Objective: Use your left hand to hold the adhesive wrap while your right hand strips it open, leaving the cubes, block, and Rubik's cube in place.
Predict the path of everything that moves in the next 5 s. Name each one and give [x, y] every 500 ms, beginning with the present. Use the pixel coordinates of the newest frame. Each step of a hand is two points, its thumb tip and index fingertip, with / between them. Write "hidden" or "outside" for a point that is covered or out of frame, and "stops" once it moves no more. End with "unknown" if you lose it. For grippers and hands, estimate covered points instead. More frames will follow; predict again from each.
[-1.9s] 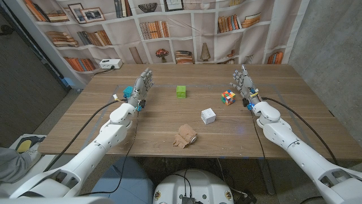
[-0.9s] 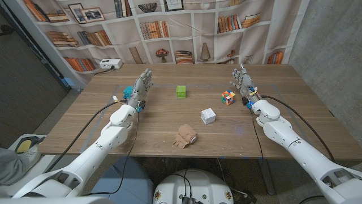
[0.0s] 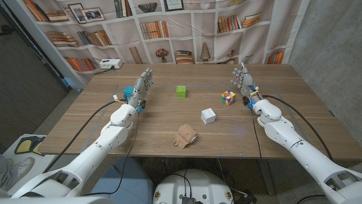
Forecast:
left robot hand: [151, 70]/[149, 68] [154, 69]/[152, 67] [155, 67]/[153, 66] [158, 66]/[155, 66] [159, 66]/[157, 66] [159, 68]/[159, 66] [159, 70]/[159, 66] [160, 71]/[159, 66] [162, 73]/[160, 67] [164, 75]/[162, 68] [165, 77]/[162, 69]
right robot hand: [242, 62]/[235, 69] [244, 62]/[238, 69] [243, 62]/[237, 68] [244, 61]/[237, 68] [246, 62]/[238, 68] [246, 62]/[239, 68] [247, 62]/[240, 69] [249, 61]/[241, 68] stops

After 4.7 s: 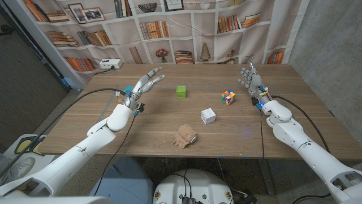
left robot hand: [165, 76]/[162, 68] [166, 78]/[163, 69] [166, 81]/[163, 70] [167, 84]/[164, 71] [169, 87]/[165, 72] [171, 89]/[167, 72] [173, 91]/[169, 74] [174, 93]/[171, 74] [175, 94]/[172, 75] [176, 96]/[175, 75] [177, 98]/[176, 76]
right robot hand: [250, 61]/[243, 69] [250, 61]/[243, 69] [250, 62]/[243, 70] [250, 62]/[243, 70] [251, 62]/[244, 70] [252, 63]/[245, 70] [253, 64]/[245, 70] [254, 65]/[246, 71] stops

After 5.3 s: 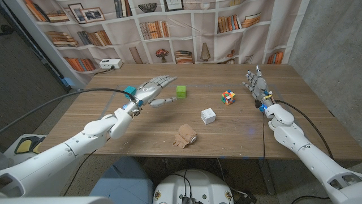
left robot hand: [177, 99]/[177, 78] [177, 101]/[178, 79] [179, 102]/[180, 80] [180, 103]/[182, 81] [178, 103]/[182, 81] [177, 105]/[183, 85] [176, 108]/[184, 90] [175, 110]/[186, 94] [174, 112]/[188, 97] [175, 115]/[190, 101] [178, 117]/[192, 102]
right robot hand: [257, 66]/[248, 71] [257, 65]/[249, 71] [255, 66]/[247, 72] [253, 66]/[245, 72] [251, 64]/[243, 70] [250, 64]/[242, 70] [249, 63]/[242, 69] [250, 64]/[242, 70] [251, 66]/[243, 71] stops

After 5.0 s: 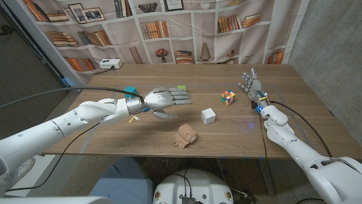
left robot hand: [178, 117]/[192, 102] [179, 119]/[194, 105] [181, 120]/[196, 107] [182, 121]/[197, 109] [183, 123]/[199, 112] [185, 124]/[202, 114] [185, 126]/[203, 115] [185, 128]/[203, 116] [184, 129]/[201, 116] [182, 131]/[200, 118] [181, 134]/[200, 121]

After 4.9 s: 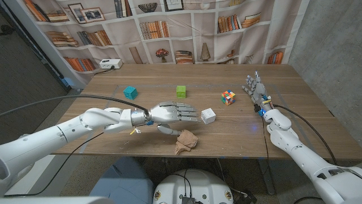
left robot hand: [181, 133]/[200, 120] [181, 136]/[199, 123] [180, 138]/[199, 125] [181, 137]/[200, 128] [182, 137]/[201, 130] [182, 137]/[201, 131] [182, 136]/[200, 130] [182, 136]/[199, 129] [181, 137]/[200, 131] [181, 139]/[201, 133] [181, 140]/[201, 134]
right robot hand: [256, 71]/[248, 76] [257, 72]/[249, 77] [257, 73]/[249, 78] [258, 73]/[250, 78] [259, 74]/[251, 79] [260, 74]/[252, 79] [261, 75]/[253, 79] [263, 76]/[254, 80] [263, 77]/[255, 81] stops

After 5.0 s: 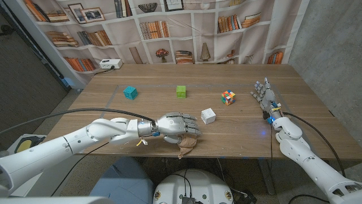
tan adhesive wrap roll: [187, 143] [186, 143] [186, 144] [185, 144] [184, 144] [183, 142] [182, 137] [182, 133] [182, 127] [182, 120] [183, 116]
left robot hand: [181, 140]/[201, 134] [180, 142]/[200, 135] [179, 143]/[198, 137] [178, 144]/[196, 138] [177, 145]/[194, 139] [177, 143]/[193, 136] [176, 138]/[193, 130] [175, 133]/[192, 124] [175, 127]/[192, 117] [176, 121]/[191, 110] [176, 118]/[191, 106]

